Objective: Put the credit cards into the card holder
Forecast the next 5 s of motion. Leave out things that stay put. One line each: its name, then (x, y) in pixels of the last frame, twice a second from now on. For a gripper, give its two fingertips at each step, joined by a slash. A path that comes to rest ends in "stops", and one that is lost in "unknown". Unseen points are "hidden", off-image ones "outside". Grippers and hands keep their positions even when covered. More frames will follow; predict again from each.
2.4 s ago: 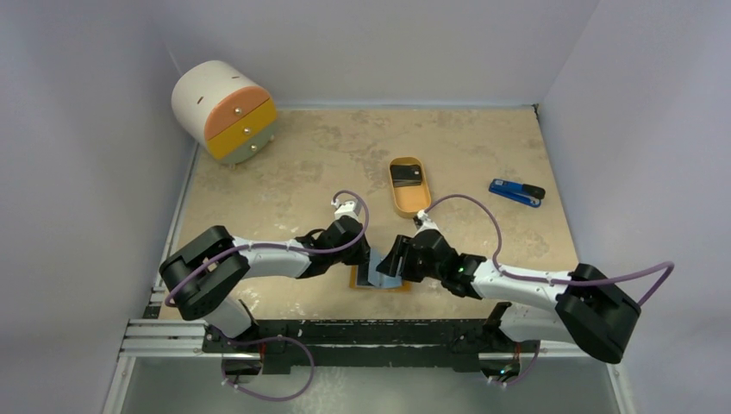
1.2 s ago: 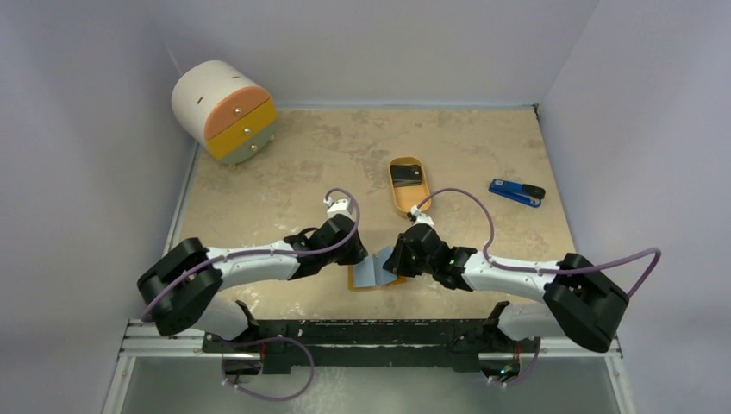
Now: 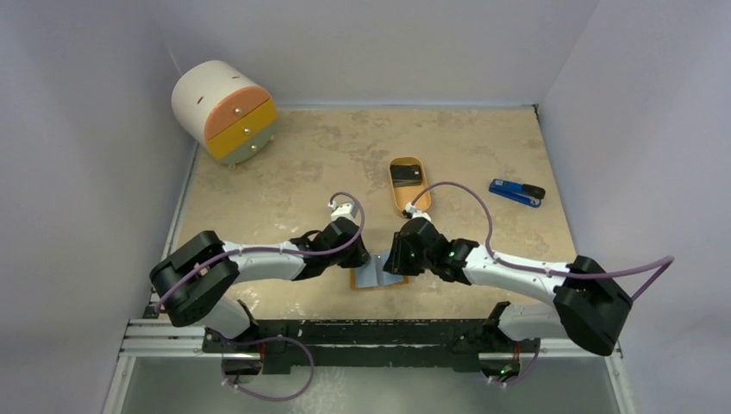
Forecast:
robot's right gripper: (385, 267)/(391, 267) (396, 231)/(409, 233) (401, 166)/(416, 180) (400, 159)/(410, 176) (398, 163)/(408, 180) (401, 174)/(408, 190) (402, 171)/(408, 185) (404, 175)/(407, 183) (406, 179)/(408, 185) (406, 179)/(409, 186) (404, 174)/(408, 183)

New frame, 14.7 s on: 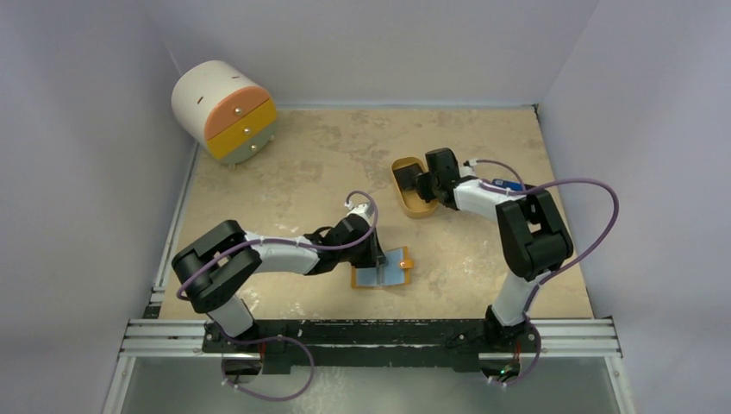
black credit card: (409, 177) (409, 176) (409, 174) (410, 174) (413, 177) (419, 183) (425, 188) (417, 219) (403, 231) (396, 232) (395, 231)
robot's left gripper: (383, 262)/(387, 262) (383, 262)/(387, 262) (383, 262)/(387, 262) (383, 262)/(387, 262) (382, 262)/(387, 262) (382, 262)/(387, 262) (376, 254)/(383, 254) (367, 236)/(378, 236) (345, 226)/(363, 227) (377, 227)/(388, 235) (394, 232)/(395, 232)
robot's right gripper: (415, 181)/(417, 185) (416, 181)/(417, 183) (413, 173)/(414, 176) (413, 175)/(413, 175) (417, 170)/(417, 170) (422, 185)/(422, 185) (434, 182)/(434, 182) (427, 222)/(427, 222) (414, 233)/(414, 233) (409, 230)/(409, 230) (408, 232)/(408, 232)

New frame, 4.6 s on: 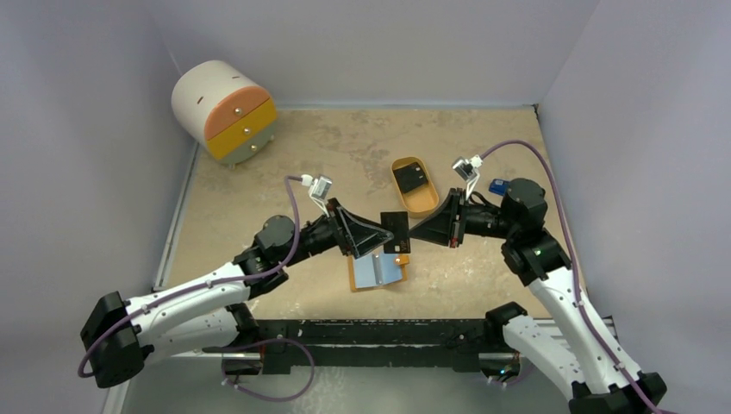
black credit card: (395, 232) (395, 231) (395, 228) (397, 229) (398, 231) (388, 251) (386, 263) (387, 259) (389, 250) (396, 255) (403, 260)
robot's left gripper: (384, 227)/(392, 234) (394, 231)/(395, 231) (395, 226)/(395, 227) (397, 226)/(397, 226) (345, 232)/(364, 231) (345, 258)/(355, 257) (350, 263)/(356, 262) (349, 264)/(355, 264) (346, 263)/(360, 262) (358, 262)/(375, 262) (362, 262)/(380, 261)
robot's right gripper: (409, 231)/(409, 231) (408, 233)/(408, 231) (406, 233)/(407, 230) (404, 229)/(404, 229) (406, 230)/(406, 230) (389, 255)/(389, 255) (389, 265)/(389, 265) (386, 265)/(386, 265) (393, 253)/(393, 253) (408, 262)/(408, 262) (409, 263)/(409, 263)

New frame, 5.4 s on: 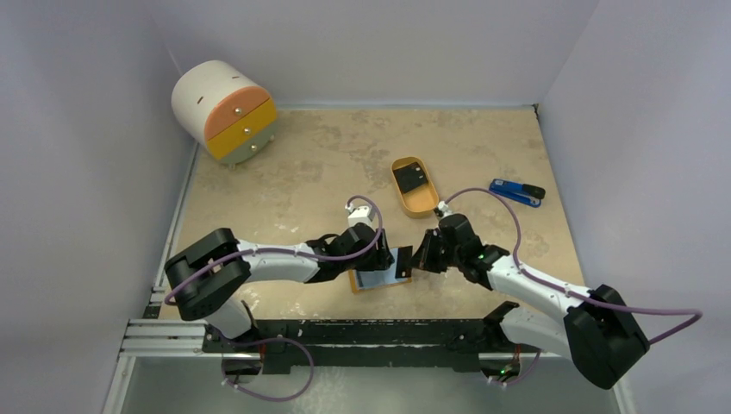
black credit card: (403, 262) (401, 262) (403, 265) (404, 266) (403, 266) (400, 266) (393, 271) (391, 275) (390, 276) (388, 271) (387, 268)
robot's left gripper: (376, 261)/(393, 261) (380, 262)/(396, 263) (392, 261)/(408, 263) (386, 249)/(404, 250) (361, 260)/(381, 261) (362, 263)/(377, 264) (351, 264)/(365, 264) stops
robot's right gripper: (408, 264)/(408, 264) (405, 264)/(405, 264) (408, 268)/(408, 268) (408, 268)/(408, 268) (408, 268)/(408, 268) (403, 266)/(403, 266) (394, 269)/(394, 269) (396, 277)/(396, 277) (394, 277)/(394, 277) (393, 273)/(393, 273) (391, 269)/(391, 269)

